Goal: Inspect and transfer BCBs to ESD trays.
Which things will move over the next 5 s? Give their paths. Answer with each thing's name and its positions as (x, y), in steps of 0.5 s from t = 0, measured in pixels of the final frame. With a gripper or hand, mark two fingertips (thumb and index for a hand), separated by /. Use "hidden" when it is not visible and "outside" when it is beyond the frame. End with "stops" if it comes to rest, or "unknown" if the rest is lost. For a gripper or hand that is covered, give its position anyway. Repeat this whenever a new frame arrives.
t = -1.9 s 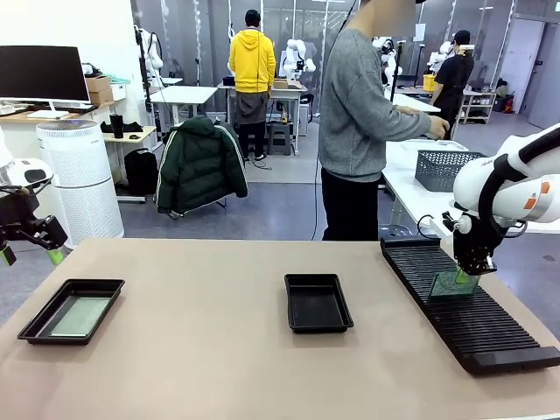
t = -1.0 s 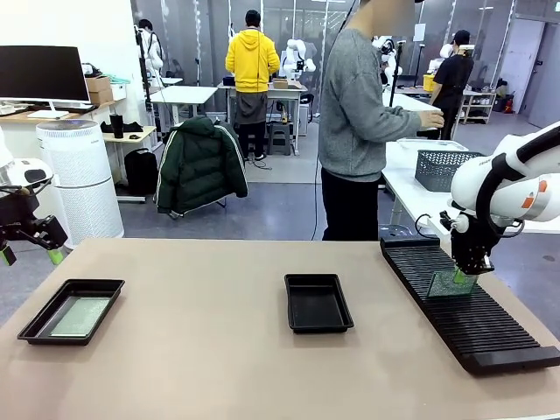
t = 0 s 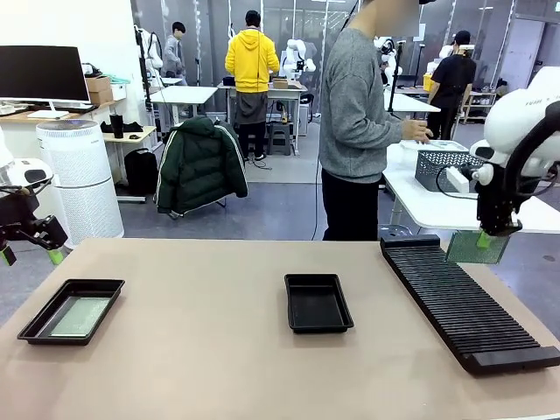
green circuit board: (477, 247) (488, 232) (499, 217) (500, 214) (500, 214) (490, 216) (444, 222) (399, 229) (361, 243) (342, 259) (334, 271)
human hand: (425, 123)/(432, 134) (424, 127)/(432, 138) (422, 130)/(431, 142) (404, 122)/(406, 128) (402, 122)/(404, 127) (405, 121)/(408, 126) (414, 128)/(417, 132) (412, 132)/(416, 136) (407, 133)/(411, 138) stops
robot's right gripper: (480, 247)/(480, 247) (494, 222)/(494, 223) (504, 211)/(505, 212) (503, 211)/(504, 212) (504, 211)/(504, 212) (496, 213)/(497, 214) (448, 221)/(448, 221) (404, 226)/(404, 226) (362, 239)/(361, 239) (341, 256)/(340, 255) (336, 270)/(335, 269)

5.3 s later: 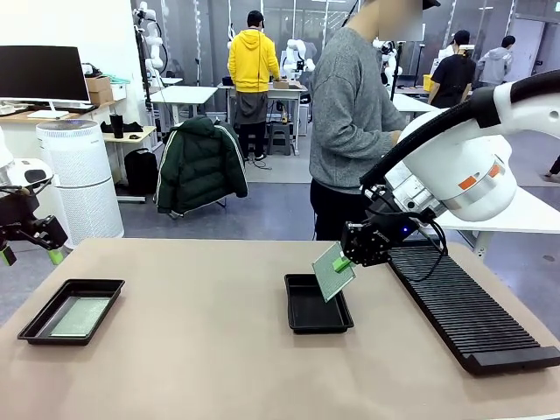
green circuit board: (333, 272) (327, 276) (321, 279) (315, 284) (310, 289) (309, 297) (312, 303) (313, 305) (314, 308) stops
robot's right gripper: (337, 269)/(336, 269) (336, 276)/(335, 275) (324, 279)/(323, 278) (315, 284)/(314, 284) (311, 288)/(310, 288) (311, 294)/(310, 294) (316, 300)/(309, 296) (327, 301)/(304, 290) (337, 300)/(304, 289) (340, 298)/(305, 289) (345, 289)/(310, 280)

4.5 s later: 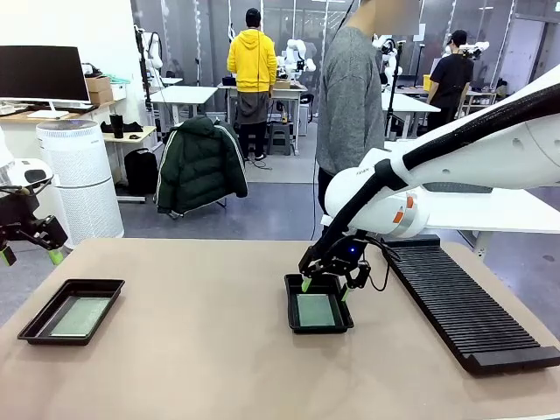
robot's left gripper: (56, 263)/(14, 263) (56, 263)/(14, 263) (56, 263)/(14, 263) (56, 263)/(14, 263) (56, 263)/(14, 263) (56, 263)/(14, 263) (83, 254)/(42, 256) (157, 245)/(116, 256) (219, 253)/(177, 263) (253, 256)/(212, 264) (286, 264)/(246, 269)
robot's right gripper: (340, 298)/(305, 289) (345, 289)/(310, 280) (363, 282)/(326, 272) (364, 284)/(327, 274) (363, 283)/(326, 273) (363, 283)/(326, 273) (391, 279)/(354, 265) (425, 281)/(392, 266) (432, 289)/(402, 274) stops

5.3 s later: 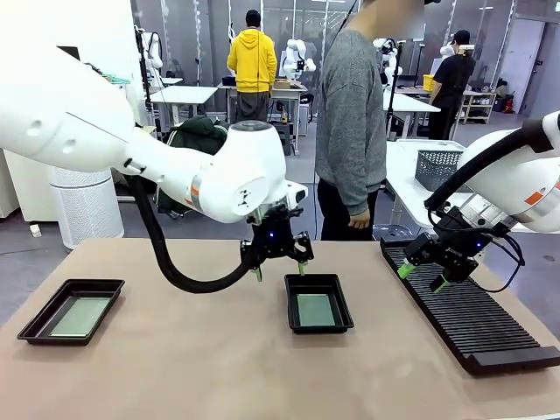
green circuit board: (315, 310) (315, 310) (315, 310) (315, 310) (315, 310) (317, 310) (315, 310) (304, 312) (276, 313) (236, 317) (197, 320)
black plastic tray: (318, 304) (318, 304) (318, 304) (318, 304) (318, 304) (319, 304) (318, 305) (307, 306) (275, 307) (231, 310) (191, 311)
robot's left gripper: (302, 274)/(263, 278) (310, 292)/(273, 294) (312, 300)/(275, 300) (307, 302)/(279, 302) (300, 303)/(284, 304) (293, 304)/(291, 304) (293, 304)/(292, 304) (282, 304)/(281, 304) (250, 304)/(248, 304) (209, 307)/(208, 307) (167, 309)/(166, 309)

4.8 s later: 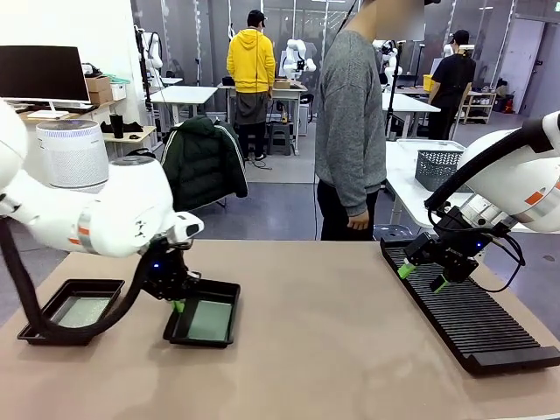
green circuit board: (210, 320) (177, 318) (160, 318) (156, 320) (151, 320) stops
black plastic tray: (204, 312) (171, 310) (154, 310) (150, 312) (145, 312) stops
human hand: (367, 225)/(361, 229) (367, 225)/(361, 229) (367, 225)/(361, 229) (367, 225)/(361, 229) (367, 225)/(361, 229) (367, 226)/(361, 230) (367, 226)/(361, 231) (367, 227)/(361, 231) (365, 225)/(359, 230) (365, 220)/(359, 224) (365, 213)/(360, 218)
robot's left gripper: (183, 310)/(182, 310) (148, 306)/(146, 306) (129, 306)/(128, 306) (123, 310)/(122, 310) (120, 310)/(116, 310) (126, 308)/(107, 310) (135, 297)/(98, 299) (136, 282)/(95, 283) (128, 264)/(86, 265) (127, 258)/(85, 262) (128, 258)/(86, 262)

